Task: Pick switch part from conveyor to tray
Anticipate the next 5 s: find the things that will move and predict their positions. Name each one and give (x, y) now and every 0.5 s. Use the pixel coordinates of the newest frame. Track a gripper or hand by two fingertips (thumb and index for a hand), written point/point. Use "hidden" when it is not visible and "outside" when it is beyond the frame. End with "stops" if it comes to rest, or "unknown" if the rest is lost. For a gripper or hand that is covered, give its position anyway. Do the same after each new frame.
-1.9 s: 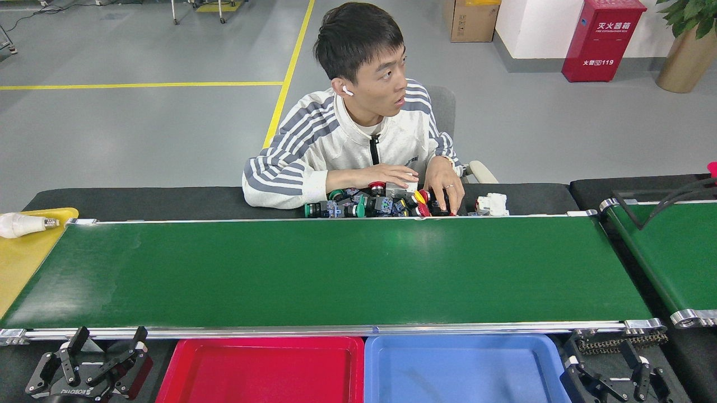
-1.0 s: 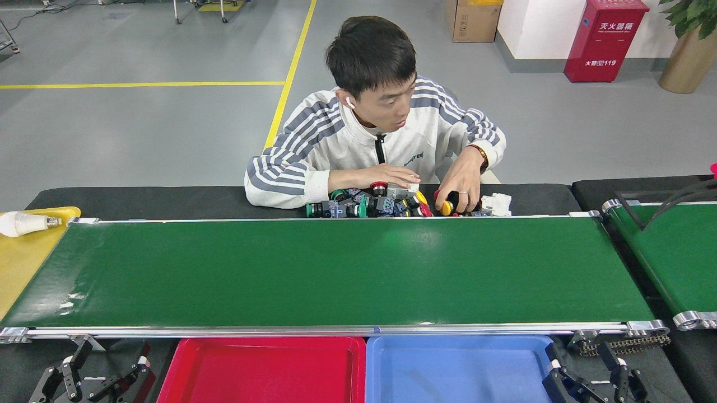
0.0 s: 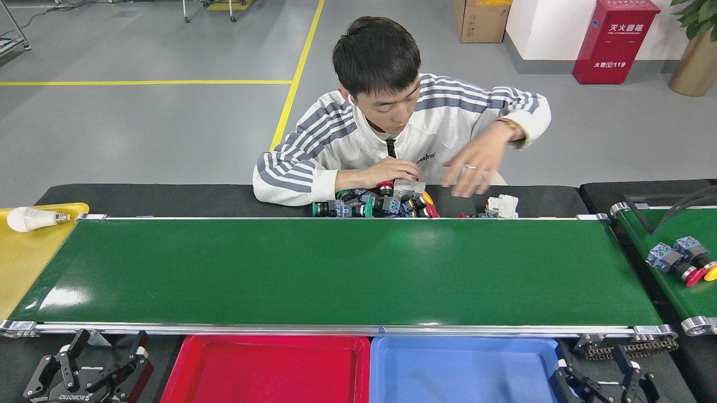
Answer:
red push-button switch: (674, 264) (623, 288) (603, 291) (580, 293) (560, 294) (547, 291) (526, 283) (504, 277) (392, 335) hidden hidden
yellow push-button switch: (698, 257) (650, 266) (622, 277) (600, 281) (580, 279) (560, 275) (537, 271) (516, 265) (404, 309) (262, 365) (216, 383)
white circuit breaker: (409, 189) (438, 182) hidden (715, 253) (699, 256) (686, 263) (668, 271) (645, 276) (623, 279) (591, 275) (564, 272)
green push-button switch: (419, 209) (422, 211) (429, 212) (434, 214) (440, 213) (445, 211) (450, 211) (458, 212) (512, 185) hidden (693, 280)
yellow push-button switch: (418, 201) (422, 202) (449, 198) (457, 198) (461, 200) (466, 202) (475, 206) (488, 208) (527, 202) hidden (710, 266)
red push-button switch: (478, 215) (479, 215) (484, 217) (488, 218) (492, 218) (496, 219) (500, 220) (502, 221) (505, 221) (498, 220) (496, 219)
white circuit breaker: (502, 208) (503, 208) (508, 209) (512, 210) (517, 211) (521, 213) (526, 214) (528, 214) (534, 216) (529, 214) (526, 213)
green push-button switch: (392, 206) (389, 206) (393, 206) (397, 207) (401, 207) (405, 207) (410, 207) (412, 207) (415, 207) (409, 207) (407, 207)
red push-button switch: (429, 210) (432, 212) (438, 212) (443, 212) (448, 212) (452, 208) (450, 207) (440, 204) (438, 202) (431, 202) (429, 201)
red push-button switch: (385, 190) (386, 190) (392, 191) (397, 191) (401, 191) (405, 192) (410, 193) (411, 193) (414, 193) (408, 193) (405, 193)
green push-button switch: (381, 207) (381, 207) (386, 207) (390, 207) (394, 208) (398, 208) (402, 208) (403, 208) (405, 208) (399, 208) (397, 208)
red push-button switch: (370, 197) (370, 197) (376, 198) (380, 198) (385, 198) (388, 198) (392, 198) (393, 198) (396, 199) (390, 199) (388, 198)
green push-button switch: (351, 197) (351, 197) (356, 197) (360, 197) (364, 197) (369, 197) (373, 197) (374, 197) (377, 197) (371, 197) (369, 197)
red push-button switch: (363, 199) (363, 199) (369, 199) (372, 199) (377, 199) (381, 199) (385, 199) (387, 199) (389, 199) (384, 199) (381, 199)
green push-button switch: (354, 209) (354, 209) (360, 209) (363, 209) (368, 209) (372, 209) (376, 209) (378, 209) (381, 209) (375, 209) (372, 209)
red push-button switch: (358, 205) (359, 205) (364, 205) (368, 205) (372, 205) (376, 205) (381, 205) (382, 205) (385, 205) (379, 205) (377, 205)
green push-button switch: (332, 208) (332, 208) (337, 208) (341, 208) (345, 207) (350, 207) (354, 207) (355, 207) (358, 207) (352, 207) (350, 207)
hand on the left: (403, 171)/(421, 176) (389, 170)/(402, 169) (399, 178)/(414, 183) (405, 179)/(420, 186) (409, 179)/(424, 187) (413, 180)/(429, 188) (418, 180)/(433, 187) (419, 179)/(435, 185) (422, 179)/(437, 185) (417, 179)/(431, 186) (414, 179)/(429, 185)
hand on the right: (446, 166)/(445, 186) (444, 176)/(455, 191) (676, 208)/(681, 215) (542, 185)/(551, 201) (444, 195)/(464, 211) (438, 197)/(461, 214) (444, 201)/(461, 216) (450, 206)/(468, 214) (498, 180)/(516, 196) (645, 220)/(655, 237) (631, 213)/(645, 234)
robot's left gripper: (89, 334)/(144, 336) (94, 342)/(149, 345) (98, 344)/(153, 347) (116, 338)/(168, 343) (116, 337)/(168, 342) (124, 333)/(176, 339) (123, 333)/(175, 339) (122, 335)/(174, 341) (122, 335)/(174, 341) (126, 338)/(178, 344) (118, 345)/(170, 351)
robot's right gripper: (617, 349)/(563, 347) (622, 346)/(567, 343) (651, 326)/(595, 320) (620, 310)/(568, 308) (595, 303)/(547, 301) (585, 295)/(538, 294) (560, 273)/(516, 274) (506, 273)/(505, 273) (428, 294)/(398, 319) (394, 330)/(356, 371) (625, 354)/(566, 340)

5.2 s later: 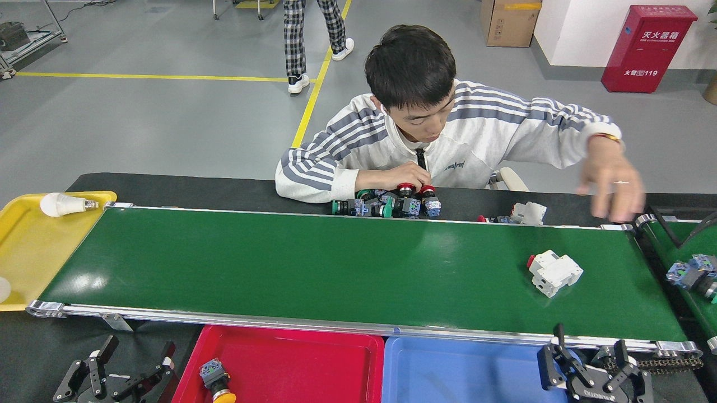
white circuit breaker: (555, 272) (533, 271) (512, 269) (491, 264) (475, 262) (498, 346) (510, 376) (512, 377) (515, 378) stops
green push-button switch: (693, 280) (659, 285) (641, 296) (616, 297) (591, 296) (554, 288) (532, 288) (510, 288) (488, 288) (466, 284) (431, 293)
yellow push-button switch: (710, 266) (685, 265) (631, 263) (597, 262) (573, 260) (537, 253) (516, 253) (497, 253) (477, 252) (457, 249) (431, 246)
red push-button switch: (497, 219) (498, 215) (511, 212) hidden (680, 301) (609, 290) (585, 290) (565, 291) (543, 291) (524, 280) (496, 276)
white circuit breaker: (528, 214) (531, 215) (538, 215) hidden hidden (713, 269) (688, 270) (656, 290) (633, 291) (613, 293) (583, 290)
green push-button switch: (408, 207) (410, 207) (412, 207) (415, 207) (416, 207) (406, 207) (454, 210) (483, 212) (688, 187) (714, 280) (634, 293)
red push-button switch: (430, 201) (432, 201) (433, 201) (436, 202) (437, 203) (428, 203) (474, 211) (494, 212) (695, 182) hidden (706, 281)
red push-button switch: (406, 193) (408, 193) (409, 193) (412, 193) (413, 194) (401, 193) (419, 204) (418, 207) (422, 207) (430, 208) (420, 203)
green push-button switch: (398, 208) (400, 208) (401, 208) (404, 208) (405, 208) (392, 208) (379, 210) (382, 210) stops
red push-button switch: (389, 198) (391, 198) (393, 198) (395, 199) (397, 199) (386, 196) (385, 194) (389, 194) (395, 194) (403, 194) (392, 195)
red push-button switch: (382, 199) (384, 199) (386, 199) (389, 199) (389, 198) (370, 188) (373, 189) (378, 189) (382, 190) (388, 190) (382, 187)
hand on the left: (414, 179)/(430, 185) (417, 179)/(432, 185) (418, 179)/(434, 185) (421, 179)/(437, 186) (421, 179)/(435, 185) (391, 163)/(400, 164) (395, 170)/(405, 173) (402, 174)/(415, 177) (409, 178)/(419, 184) (416, 180)/(427, 185) (408, 168)/(420, 175)
hand on the right: (581, 191)/(599, 216) (491, 209)/(499, 220) (604, 200)/(612, 213) (715, 202)/(716, 209) (693, 215)/(694, 222) (402, 181)/(418, 199) (452, 206)/(463, 219) (462, 211)/(479, 219) (648, 200)/(682, 194) (693, 226)/(705, 242) (402, 195)/(411, 217)
robot's left gripper: (119, 341)/(171, 346) (126, 336)/(177, 343) (127, 335)/(179, 342) (132, 329)/(184, 337) (133, 330)/(184, 338) (126, 335)/(178, 342) (130, 333)/(181, 339) (134, 329)/(185, 335) stops
robot's right gripper: (620, 343)/(563, 328) (548, 289)/(498, 282) (532, 271)/(484, 265) (507, 266)/(482, 263) (477, 263)/(476, 263) (534, 353)/(492, 379) (603, 362)/(549, 356) (548, 319)/(496, 320) (524, 301)/(476, 305) (467, 274)/(461, 275) (423, 289)/(422, 289)

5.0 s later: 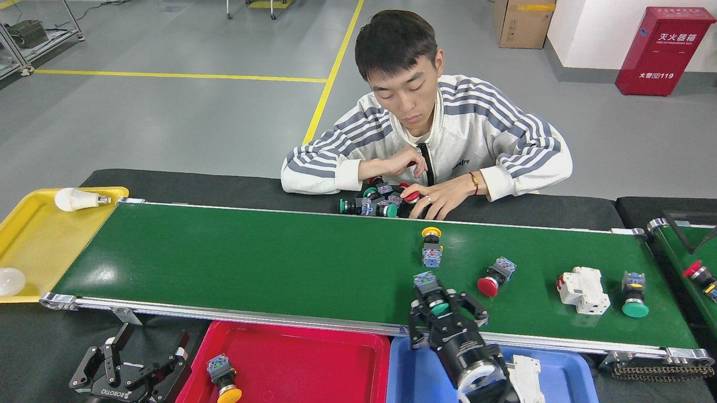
yellow push-button switch: (224, 378) (223, 379) (199, 392) (192, 392) (193, 391) (204, 387) (225, 378) (225, 378) (207, 387) (192, 395) (190, 396)
white circuit breaker: (520, 380) (517, 379) (493, 367) (486, 362) (487, 362) (498, 366) (517, 376) (520, 378) (506, 372) (489, 364) (485, 361)
green push-button switch: (431, 293) (328, 362) (311, 352) (306, 352) (306, 350) (315, 347) (333, 344) (334, 346) (320, 350) (308, 352) (304, 352)
yellow push-button switch: (431, 246) (407, 245) (356, 244) (327, 244) (307, 244) (301, 236) (290, 258) (254, 325) (228, 373) (213, 386) (210, 387)
red push-button switch: (496, 276) (470, 274) (417, 268) (387, 266) (364, 266) (353, 266) (352, 266) (331, 265) (292, 267) (252, 271) (227, 272)
white circuit breaker: (583, 290) (555, 287) (498, 274) (466, 271) (442, 268) (427, 267) (434, 266) (446, 281) (452, 323) (434, 376) (431, 376)
green push-button switch: (634, 293) (608, 292) (548, 275) (515, 271) (492, 271) (478, 274) (480, 273) (467, 264) (431, 257) (393, 255) (368, 255)
red push-button switch: (706, 281) (650, 303) (588, 285) (554, 280) (530, 279) (516, 283) (515, 292) (497, 293) (460, 286) (420, 285) (394, 284)
red push-button switch: (420, 203) (428, 207) (499, 206) (568, 226) (545, 234) (535, 239) (539, 248) (521, 249) (480, 242) (440, 238) (415, 237)
green push-button switch: (388, 209) (390, 206) (510, 212) (586, 225) (567, 231) (558, 236) (563, 246) (545, 247) (503, 240) (463, 235) (438, 233)
red push-button switch: (392, 195) (393, 200) (365, 195) (357, 196) (353, 197) (396, 201) (487, 206) (570, 225) (679, 257) (630, 256) (576, 253)
green push-button switch: (376, 193) (375, 193) (347, 203) (339, 205) (338, 205) (397, 208) (503, 212) (586, 226) (699, 253) (667, 260) (612, 262)
red push-button switch: (382, 187) (381, 187) (350, 190) (342, 191) (341, 189) (396, 193) (498, 203) (584, 217) (699, 242) (716, 251) (711, 274)
green push-button switch: (379, 209) (370, 205) (339, 206) (331, 207) (331, 208) (340, 207) (363, 206) (366, 205) (348, 206) (330, 207) (328, 208)
red push-button switch: (375, 201) (361, 199) (331, 201) (322, 201) (322, 202) (331, 202) (354, 200) (357, 200) (339, 200) (320, 202) (318, 205)
green push-button switch: (358, 206) (351, 203) (321, 206) (313, 207) (314, 207) (325, 206) (348, 204) (350, 203) (331, 205) (313, 206) (309, 208)
hand on the left: (408, 168)/(420, 175) (405, 169)/(417, 176) (376, 176)/(386, 182) (368, 177)/(378, 182) (359, 166)/(370, 173) (364, 162)/(375, 172) (395, 172)/(405, 181) (404, 176)/(413, 183) (391, 177)/(398, 183) (373, 169)/(381, 174) (365, 161)/(375, 164)
hand on the right: (402, 195)/(411, 217) (415, 210)/(422, 218) (491, 204)/(512, 215) (499, 195)/(520, 202) (382, 173)/(380, 191) (381, 194)/(385, 208) (472, 205)/(489, 217) (556, 216)/(576, 224) (668, 248)/(698, 241) (483, 193)/(495, 203) (303, 192)/(305, 208)
robot's left gripper: (134, 328)/(185, 335) (154, 313)/(203, 323) (267, 286)/(313, 305) (306, 248)/(347, 262) (291, 247)/(325, 256) (299, 249)/(301, 249) (297, 278)/(308, 288) (241, 296)/(277, 327) (149, 323)/(197, 332) (175, 300)/(220, 315) (201, 263)/(240, 276)
robot's right gripper: (423, 289)/(422, 289) (358, 320)/(317, 357) (523, 345)/(468, 342) (515, 303)/(464, 299) (462, 279)/(415, 279) (450, 276)/(404, 278) (453, 268)/(425, 268) (447, 261)/(446, 261) (477, 320)/(439, 331) (479, 336)/(429, 346) (458, 290)/(410, 298)

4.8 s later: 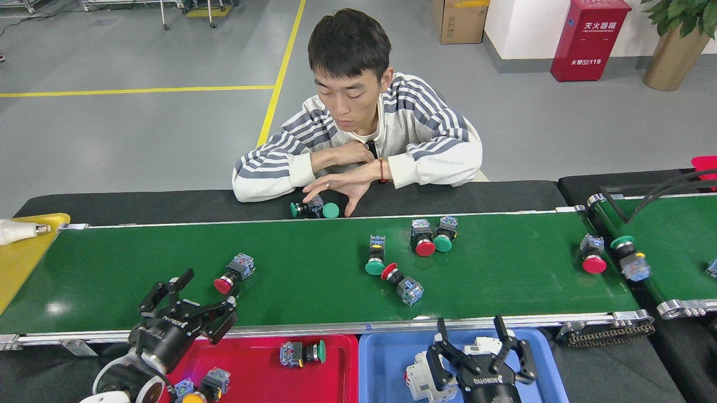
yellow push-button switch: (188, 397) (193, 393) (203, 388) (210, 386) (207, 390) (197, 395) (196, 395) (193, 396) (226, 381) stops
white circuit breaker: (483, 360) (489, 363) (498, 367) (504, 371) (502, 369) (496, 366) (493, 365) (489, 363) (523, 380) (532, 386) (528, 384)
green push-button switch: (303, 353) (307, 350) (316, 348) (320, 348) (319, 349) (313, 350) (311, 350) (308, 350) (341, 344) stops
yellow push-button switch: (208, 388) (212, 385) (222, 379) (229, 380) (233, 385) (227, 388) (226, 388) (223, 390) (254, 376) stops
red push-button switch: (234, 273) (217, 271) (223, 281) (233, 332) (225, 344) (218, 348) (217, 348) (214, 349) (250, 332) stops
white circuit breaker: (429, 376) (434, 375) (442, 377) (447, 378) (445, 378) (439, 377) (437, 377) (434, 376) (463, 385) stops
green push-button switch: (375, 254) (357, 255) (345, 254) (329, 253) (305, 254) (273, 255) (249, 256) (230, 256) (258, 280) (230, 357) (213, 402)
red push-button switch: (402, 284) (381, 284) (366, 284) (340, 314) (289, 391) hidden hidden hidden hidden hidden hidden
red push-button switch: (422, 237) (405, 237) (395, 238) (380, 238) (355, 239) (325, 240) (300, 240) (274, 241) (294, 232) (284, 228) (261, 227)
green push-button switch: (446, 233) (428, 234) (418, 236) (402, 236) (379, 236) (348, 236) (324, 236) (299, 236) (317, 229) (307, 227) (284, 226)
red push-button switch: (592, 253) (553, 252) (542, 257) (527, 260) (502, 259) (470, 257) (444, 255) (417, 254) (432, 259) (416, 252) (388, 247)
green push-button switch: (630, 257) (587, 269) (576, 275) (561, 279) (534, 278) (501, 275) (474, 273) (446, 272) (459, 280) (441, 267) (376, 297)
red push-button switch: (716, 272) (702, 277) (684, 300) (660, 353) (643, 397) (645, 394) hidden (677, 238) (714, 272) (697, 304) (663, 314)
green push-button switch: (323, 208) (339, 207) (445, 209) (646, 228) (704, 263) (648, 254) (584, 266) (555, 264) (577, 284) (564, 286) (536, 283)
red push-button switch: (314, 204) (327, 206) (451, 208) (656, 231) (710, 266) (675, 261) (611, 272) (577, 271) (600, 293) (587, 296) (559, 293)
green push-button switch: (307, 208) (313, 208) (328, 198) (335, 197) (333, 199) (326, 203) (324, 203) (318, 203) (378, 193) (538, 244) (613, 269)
hand on the left: (363, 159)/(373, 162) (368, 165)/(378, 167) (385, 171)/(393, 177) (397, 176)/(405, 183) (398, 177)/(404, 183) (393, 177)/(399, 183) (390, 178)/(397, 184) (382, 177)/(389, 184) (409, 170)/(420, 175) (424, 176)/(433, 182) (425, 179)/(433, 186)
hand on the right: (305, 188)/(304, 201) (305, 198)/(311, 217) (429, 203)/(436, 219) (625, 227)/(653, 238) (670, 296)/(696, 292) (631, 355)/(642, 375) (706, 229)/(716, 247) (428, 176)/(433, 188) (372, 182)/(373, 204) (524, 194)/(545, 204) (576, 197)/(602, 204)
robot's left gripper: (198, 271)/(239, 285) (208, 261)/(241, 270) (239, 266)/(242, 266) (219, 323)/(257, 347) (149, 338)/(195, 347) (195, 270)/(238, 286) (224, 259)/(262, 270) (235, 259)/(240, 259) (244, 277)/(275, 298) (215, 296)/(254, 319) (178, 288)/(222, 300)
robot's right gripper: (491, 312)/(439, 316) (416, 283)/(372, 295) (363, 278)/(362, 278) (343, 309)/(325, 321) (348, 330)/(301, 360) (521, 351)/(463, 338) (505, 332)/(452, 326) (474, 283)/(429, 289) (471, 280)/(427, 286) (440, 264)/(436, 265) (397, 275)/(394, 277)

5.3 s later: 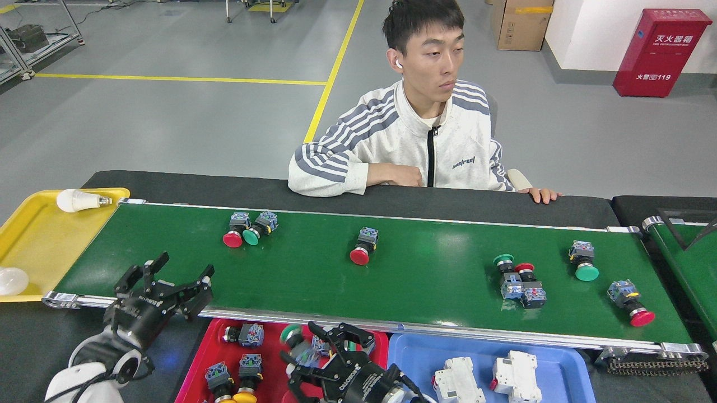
yellow push-button switch: (221, 385) (179, 398) hidden hidden (187, 396) (218, 386) (220, 387) (199, 395) (179, 402) hidden hidden
white circuit breaker: (515, 376) (478, 359) (455, 351) (453, 351) (482, 362) (514, 374) (517, 377) (498, 369) (473, 357) (455, 350) (468, 355)
green push-button switch: (334, 345) (296, 354) (276, 359) (277, 359) (304, 351) (333, 344) (336, 344) (318, 348) (294, 354) (279, 358) (291, 355)
yellow push-button switch: (249, 378) (207, 395) (187, 402) (188, 402) (215, 391) (246, 381) (249, 382) (231, 390) (208, 399) (194, 402) (206, 398)
red push-button switch: (242, 335) (198, 358) (175, 372) (176, 371) (207, 352) (239, 334) (241, 333) (221, 344) (193, 359) (176, 369) (190, 361)
white circuit breaker: (457, 383) (422, 374) (403, 369) (403, 369) (429, 374) (455, 381) (458, 383) (442, 378) (419, 371) (403, 367) (415, 370)
red push-button switch: (236, 229) (159, 252) (107, 268) (109, 264) (169, 275) (241, 324) (267, 353) (246, 362) (219, 376) (204, 385) (217, 377)
green push-button switch: (260, 227) (185, 247) (134, 262) (132, 258) (189, 276) (268, 326) (301, 351) (279, 352) (251, 354) (236, 359) (250, 354)
red push-button switch: (364, 245) (295, 253) (245, 260) (223, 262) (237, 251) (253, 239) (235, 237) (189, 247) (132, 263) (86, 277) (115, 270)
green push-button switch: (300, 348) (235, 395) (211, 402) (213, 402) (239, 394) (267, 390) (272, 397) (256, 401) (239, 402) hidden hidden
red push-button switch: (631, 302) (551, 277) (496, 266) (474, 268) (486, 279) (496, 291) (474, 292) (430, 288) (379, 285) (336, 286) (326, 286)
green push-button switch: (509, 276) (438, 266) (388, 263) (365, 265) (374, 266) (385, 261) (362, 258) (316, 264) (264, 271) (219, 279) (213, 274)
red push-button switch: (530, 285) (457, 272) (408, 268) (386, 269) (394, 273) (407, 271) (372, 296) (309, 348) (265, 384) (251, 390) (263, 384)
green push-button switch: (584, 260) (507, 242) (454, 234) (434, 236) (447, 243) (460, 251) (441, 251) (398, 249) (347, 249) (304, 253) (297, 252)
hand on the left: (413, 179)/(422, 186) (362, 180)/(372, 186) (319, 184)/(330, 187) (297, 181)/(307, 185) (326, 176)/(334, 182) outside outside outside (296, 94)/(291, 81) (204, 85)/(193, 68) (206, 104)/(199, 93)
hand on the right: (522, 191)/(538, 203) outside (309, 179)/(318, 188) (304, 176)/(310, 188) (333, 173)/(336, 186) (399, 174)/(410, 186) (431, 176)/(450, 187) outside outside (314, 186)/(320, 189) outside
robot's left gripper: (170, 256)/(211, 269) (137, 271)/(179, 276) (99, 274)/(140, 269) (106, 274)/(120, 271) (196, 263)/(212, 269) (218, 303)/(256, 326) (164, 296)/(210, 307) (146, 281)/(190, 288) (72, 296)/(120, 296) (71, 283)/(116, 276) (104, 273)/(117, 271)
robot's right gripper: (325, 321)/(285, 361) (467, 306)/(422, 318) (452, 270)/(407, 278) (407, 268)/(365, 284) (418, 281)/(376, 293) (423, 266)/(397, 271) (390, 267)/(389, 268) (334, 336)/(292, 373) (461, 335)/(412, 343) (380, 275)/(335, 292) (349, 283)/(308, 305)

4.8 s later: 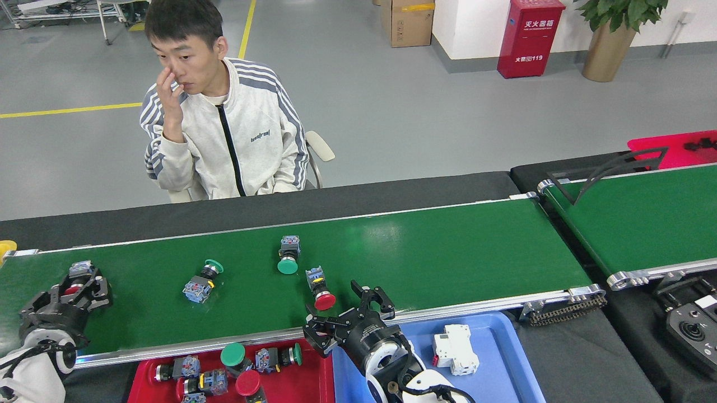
yellow push-button switch: hidden (212, 390) (228, 384) (222, 387) (202, 396) hidden hidden hidden hidden hidden hidden
white circuit breaker: (455, 349) (495, 366) (523, 381) (518, 378) (491, 366) (464, 355) (445, 347) (467, 355) (480, 361) (480, 361) (472, 357)
green push-button switch: (279, 358) (317, 348) (343, 343) (338, 345) (315, 350) (286, 357) (268, 363) (290, 357) (302, 354) (301, 355) (294, 356)
yellow push-button switch: (194, 402) (231, 388) (255, 381) (251, 384) (228, 392) (200, 402) (179, 402) (204, 402) (215, 400) (214, 401) (208, 402)
red push-button switch: (176, 369) (220, 343) (250, 328) (246, 333) (219, 347) (187, 365) (166, 378) (191, 363) (204, 356) (202, 357) (196, 360)
white circuit breaker: (403, 367) (440, 375) (465, 385) (460, 384) (438, 378) (412, 372) (395, 369) (415, 371) (426, 375) (426, 375) (420, 374)
red push-button switch: (204, 385) (244, 361) (271, 349) (267, 352) (244, 364) (213, 381) (195, 392) (217, 379) (230, 371) (228, 372) (222, 376)
green push-button switch: (236, 359) (278, 343) (305, 334) (300, 336) (273, 348) (243, 359) (224, 370) (247, 358) (259, 353) (258, 354) (253, 356)
red push-button switch: (77, 280) (194, 248) (220, 319) (224, 347) (195, 363) (162, 386) (142, 398) (165, 383) (180, 378) (178, 379) (172, 383)
red push-button switch: (319, 288) (340, 282) (343, 290) (325, 374) (303, 383) (277, 393) (260, 400) (281, 392) (292, 389) (290, 389) (285, 391)
green push-button switch: (203, 281) (233, 260) (247, 249) (216, 250) (160, 266) (90, 290) (33, 313) (121, 322) (224, 389) (234, 397) (229, 398)
red push-button switch: (251, 390) (289, 373) (312, 366) (288, 382) (266, 391) (239, 402) hidden (243, 402) (261, 397) stops
green push-button switch: (288, 254) (315, 246) (327, 242) (299, 241) (246, 249) (183, 265) (134, 281) (143, 268) (136, 260) (111, 264) (78, 268)
hand on the left: (181, 86)/(169, 68) (258, 142)/(261, 145) (306, 151)/(314, 161) (294, 153)/(300, 163) (257, 159)/(263, 170) (213, 169)/(219, 180) (183, 179)/(188, 191) (213, 170)/(219, 180) (232, 164)/(237, 175) (230, 164)/(236, 175) (222, 167)/(228, 178)
hand on the right: outside outside outside (298, 174)/(304, 180) (263, 179)/(269, 185) (219, 190)/(226, 195) (189, 200)/(196, 205) (220, 190)/(227, 195) (238, 184)/(245, 190) (237, 185)/(244, 190) (230, 187)/(237, 192)
robot's left gripper: (79, 277)/(96, 275) (195, 233)/(204, 234) (211, 303)/(248, 327) (179, 300)/(220, 318) (114, 296)/(158, 307) (49, 300)/(95, 302) (25, 316)/(46, 313) (124, 319)/(146, 326) (157, 368)/(202, 389) (86, 364)/(138, 371) (39, 281)/(88, 280)
robot's right gripper: (354, 285)/(312, 306) (347, 286)/(331, 294) (346, 287)/(346, 287) (350, 333)/(311, 370) (582, 315)/(528, 312) (622, 305)/(568, 303) (597, 299)/(545, 300) (637, 302)/(583, 298) (640, 307)/(584, 302) (639, 324)/(583, 320) (624, 329)/(571, 324)

